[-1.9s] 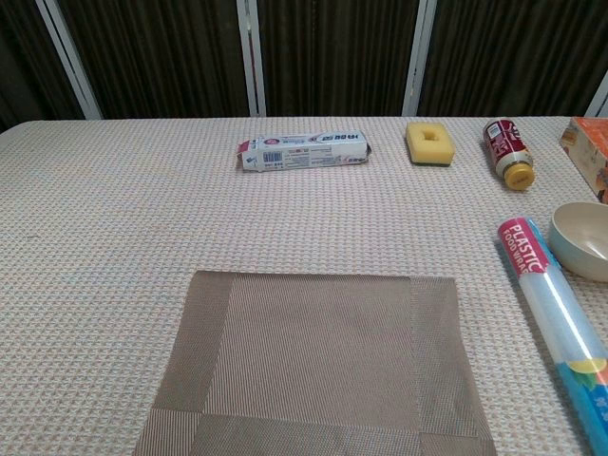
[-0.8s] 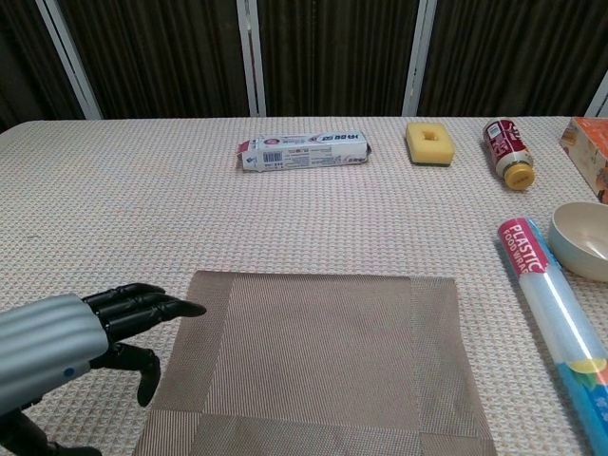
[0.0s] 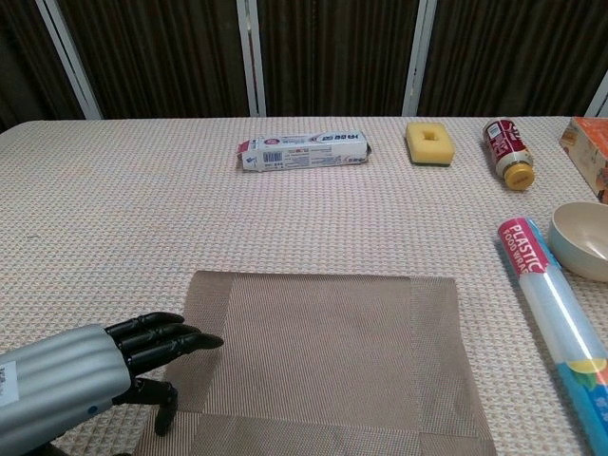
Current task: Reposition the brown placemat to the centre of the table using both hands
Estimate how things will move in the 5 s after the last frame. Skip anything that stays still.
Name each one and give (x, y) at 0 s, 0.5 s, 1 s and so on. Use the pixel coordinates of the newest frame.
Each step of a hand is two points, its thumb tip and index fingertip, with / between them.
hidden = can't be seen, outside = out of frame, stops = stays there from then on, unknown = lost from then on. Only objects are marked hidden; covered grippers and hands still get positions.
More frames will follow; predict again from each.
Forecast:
brown placemat: (318, 369) (320, 370) (323, 367) (324, 361) (325, 320) (320, 305) (315, 320) stops
left robot hand: (131, 454)/(161, 434) (147, 454)/(163, 451) (160, 447)/(166, 448) (205, 308)/(209, 306) (216, 184)/(219, 179) (188, 158)/(186, 118) (112, 175)/(107, 87) outside outside outside outside
right robot hand: outside outside outside outside outside outside outside outside (606, 370)/(485, 286) (541, 454)/(412, 402) (508, 454)/(391, 401)

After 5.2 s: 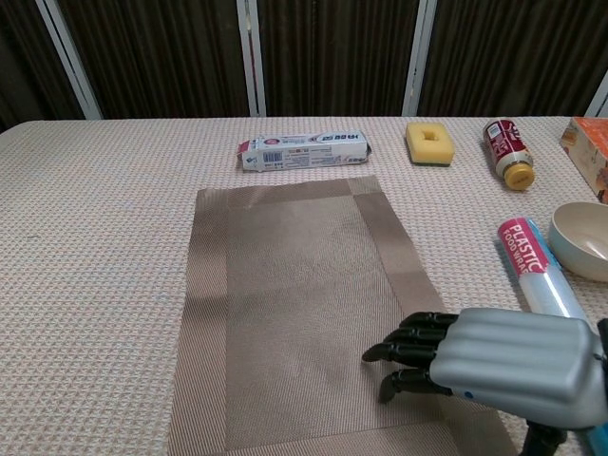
brown placemat: (315, 320) (316, 321) (316, 321) (316, 320) (316, 320) (326, 322) (385, 320) (438, 286) (426, 261) (423, 266) (423, 266)
right robot hand: (494, 454)/(383, 401) (515, 454)/(401, 411) (521, 454)/(409, 409) (490, 451)/(398, 394) (472, 425)/(433, 404) (480, 399)/(472, 399) (562, 325)/(554, 327) (560, 185)/(543, 184) (521, 134)/(503, 134) outside outside

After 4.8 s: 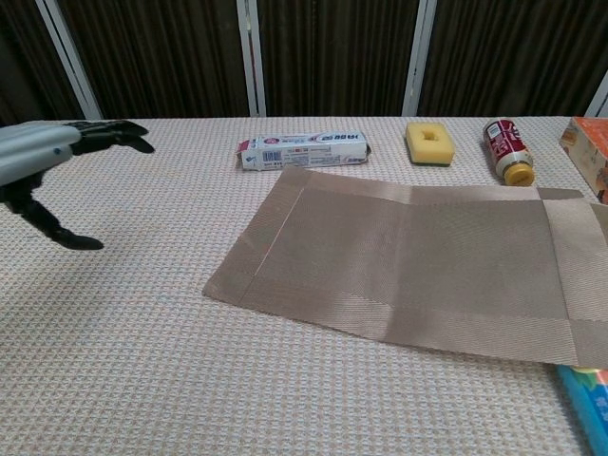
brown placemat: (423, 266) (423, 266) (423, 266) (423, 266) (424, 266) (407, 269) (315, 295) (276, 307) (269, 310) stops
left robot hand: (103, 245)/(153, 151) (184, 284)/(234, 217) (209, 294)/(257, 238) (218, 281)/(259, 240) (229, 282)/(241, 266) (221, 289)/(229, 275) (116, 311)/(126, 295) (49, 332)/(72, 295) (0, 290)/(58, 181) outside outside

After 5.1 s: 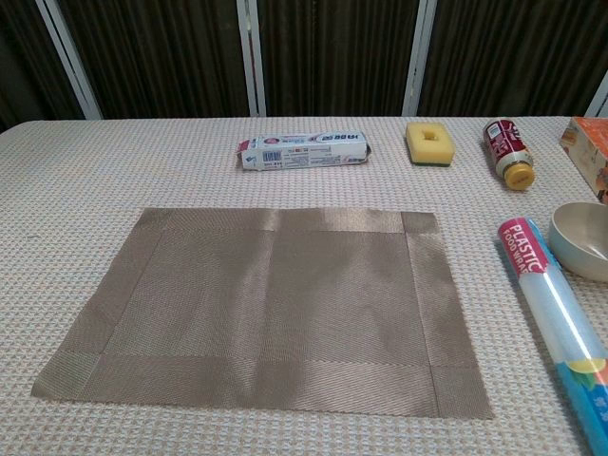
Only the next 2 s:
beige bowl: (593, 241) (589, 217) (542, 169) (406, 187) (302, 226)
right robot hand: outside (606, 247)/(606, 225) (570, 207)/(576, 188) (441, 220)/(438, 204) (341, 255)/(337, 242)

